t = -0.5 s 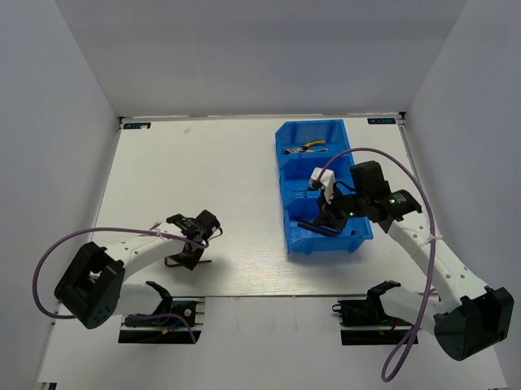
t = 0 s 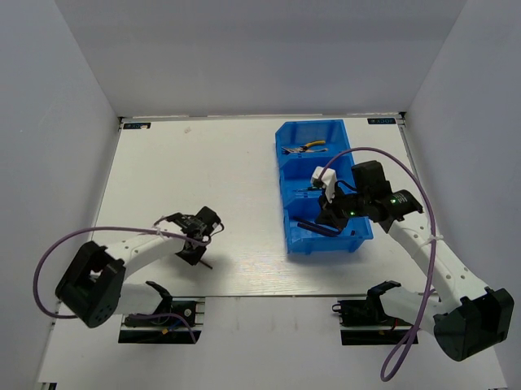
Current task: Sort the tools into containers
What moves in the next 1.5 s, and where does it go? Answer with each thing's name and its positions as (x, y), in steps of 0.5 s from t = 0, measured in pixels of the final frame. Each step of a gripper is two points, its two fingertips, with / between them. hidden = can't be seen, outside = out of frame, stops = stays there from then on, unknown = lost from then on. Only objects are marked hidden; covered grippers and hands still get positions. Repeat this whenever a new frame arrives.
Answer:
thin brown hex key: (194, 257) (260, 194) (301, 206) (319, 223)
robot's left gripper: (196, 258)/(197, 257) (261, 197)/(261, 197) (317, 209)/(317, 209) (306, 199)/(321, 213)
robot's right gripper: (315, 220)/(315, 220) (326, 209)/(326, 209) (358, 190)/(358, 190) (350, 197)/(361, 191)

